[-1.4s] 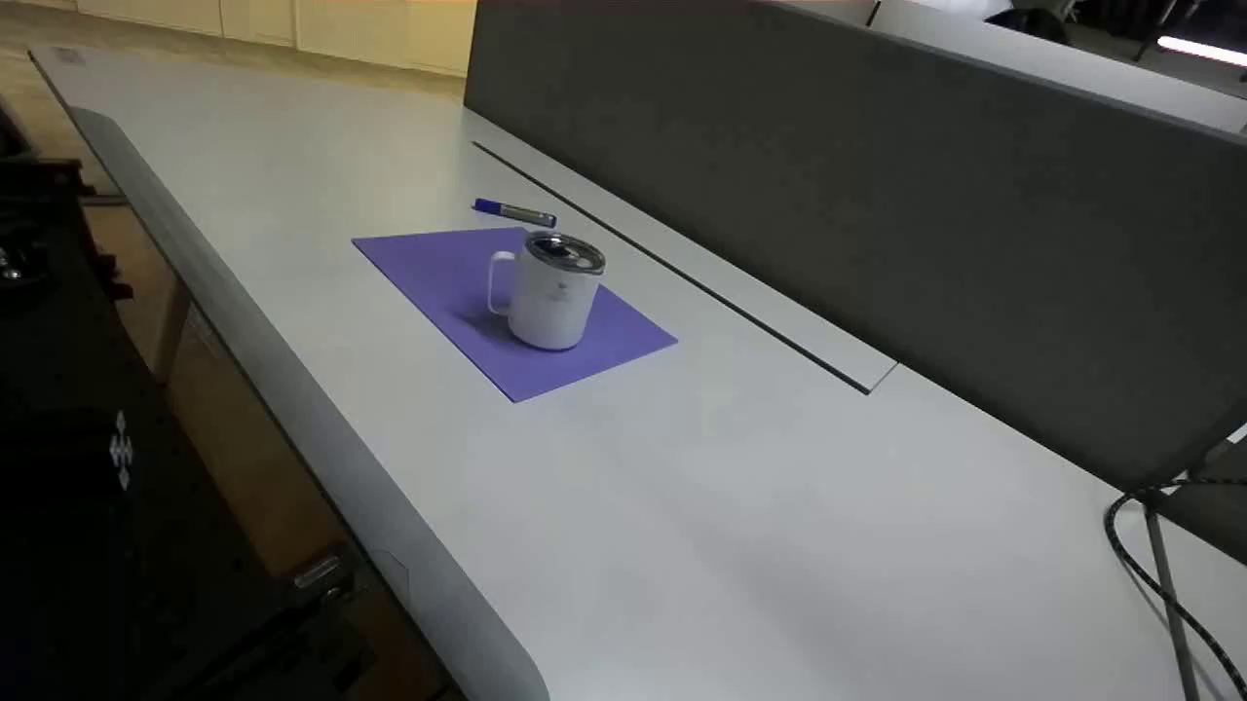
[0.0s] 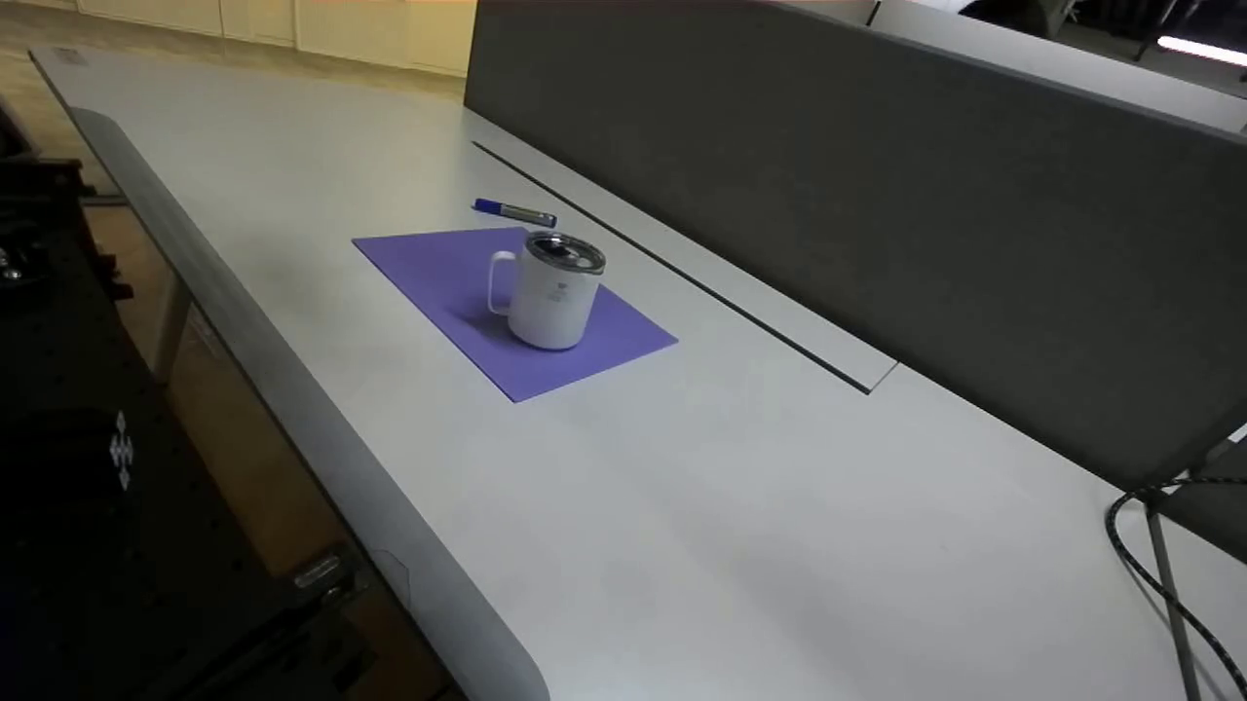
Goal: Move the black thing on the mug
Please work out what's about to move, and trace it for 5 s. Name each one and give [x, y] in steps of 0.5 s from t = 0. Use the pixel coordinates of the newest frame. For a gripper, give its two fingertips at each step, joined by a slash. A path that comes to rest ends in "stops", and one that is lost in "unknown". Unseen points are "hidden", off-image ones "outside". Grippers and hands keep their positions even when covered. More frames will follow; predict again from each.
robot gripper: outside [565, 101]/[575, 103] [565, 106]/[576, 108] [560, 140]/[571, 142] [553, 192]/[563, 194] [548, 220]/[558, 222] [546, 233]/[555, 236] [544, 244]/[554, 248] [546, 246]/[556, 250] [548, 248]/[558, 252] [563, 232]/[572, 237]

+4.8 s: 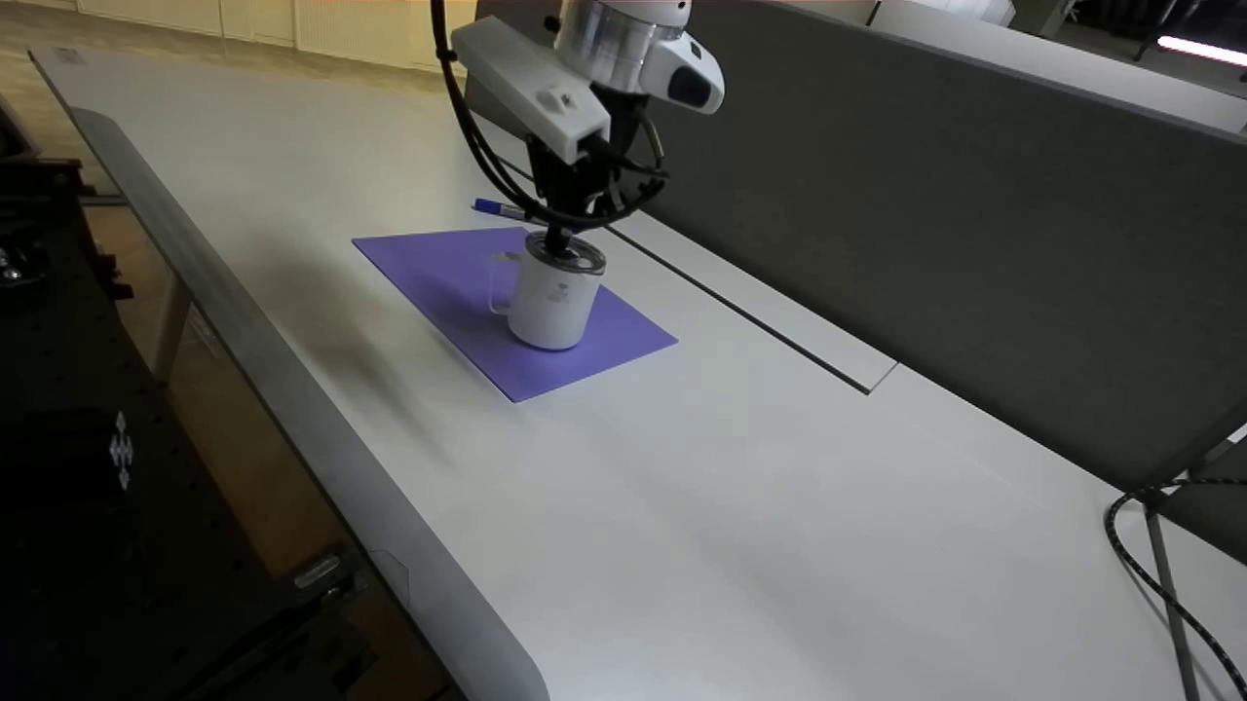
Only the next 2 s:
robot gripper: [549, 249]/[559, 253] [583, 207]/[591, 212] [600, 158]/[609, 162] [604, 132]/[624, 146] [591, 114]/[646, 150]

